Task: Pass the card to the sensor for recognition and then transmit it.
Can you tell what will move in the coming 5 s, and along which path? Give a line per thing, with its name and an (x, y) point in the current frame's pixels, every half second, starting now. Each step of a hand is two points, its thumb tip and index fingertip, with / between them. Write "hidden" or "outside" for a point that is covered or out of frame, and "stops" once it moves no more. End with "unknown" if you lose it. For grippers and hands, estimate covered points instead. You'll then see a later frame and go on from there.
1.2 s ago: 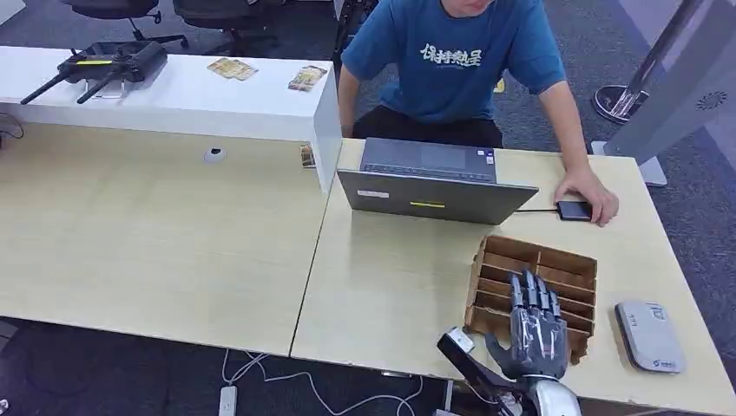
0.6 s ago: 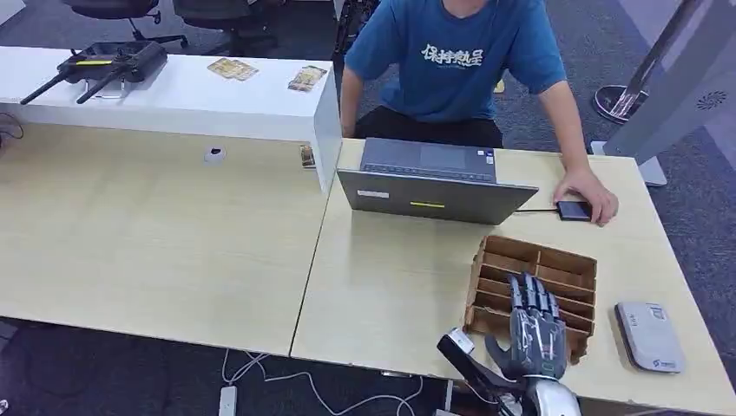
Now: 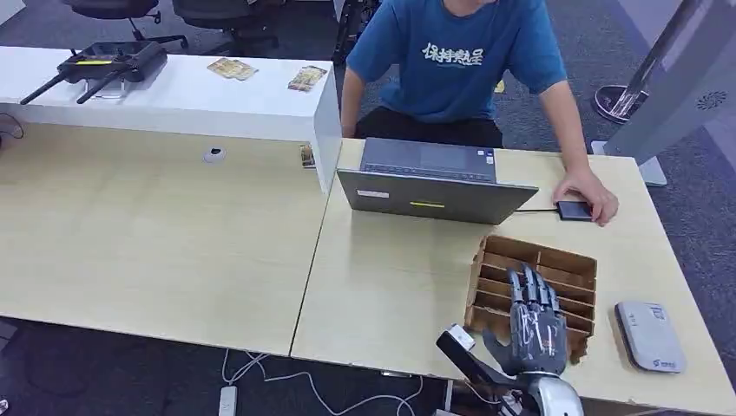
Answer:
gold card: hidden hidden hidden hidden hidden hidden hidden hidden (501, 315) (501, 311) (520, 300)
wooden compartment organizer: (531, 298) (531, 298) (531, 298) (531, 298) (531, 298) (531, 298) (531, 298) (533, 306) (536, 317) stops
robot hand: (485, 331)/(512, 270) (485, 330)/(511, 269) (485, 330)/(511, 269) (488, 336)/(512, 273) (490, 340)/(513, 277) (489, 341)/(512, 277) (493, 333)/(511, 290) (499, 321)/(508, 305) (501, 316)/(504, 308) (503, 313)/(504, 305) (533, 311)/(533, 302)

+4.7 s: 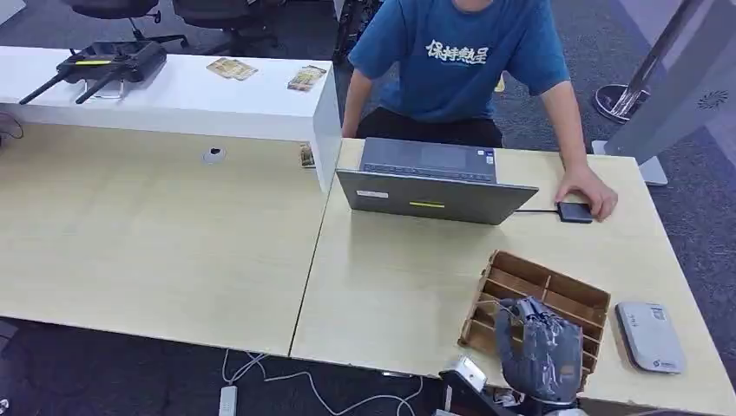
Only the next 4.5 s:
gold card: (501, 309) (532, 294) (562, 288) (591, 283) (614, 263) (602, 223) (572, 148) (544, 120) (526, 113) (524, 113)
robot hand: (505, 310)/(504, 302) (552, 311)/(553, 301) (583, 306)/(586, 296) (614, 301)/(619, 291) (638, 278)/(643, 268) (625, 236)/(629, 225) (586, 153)/(590, 141) (554, 125)/(560, 114) (536, 119)/(543, 108) (534, 121)/(541, 109)
human hand on the left: outside (363, 144)/(353, 152) (416, 133)/(404, 144) (469, 121)/(456, 136) (519, 118)/(503, 136) (539, 132)/(521, 155) (551, 132)/(550, 148) (535, 120)/(536, 133) (521, 112)/(520, 124) (520, 113)/(517, 125)

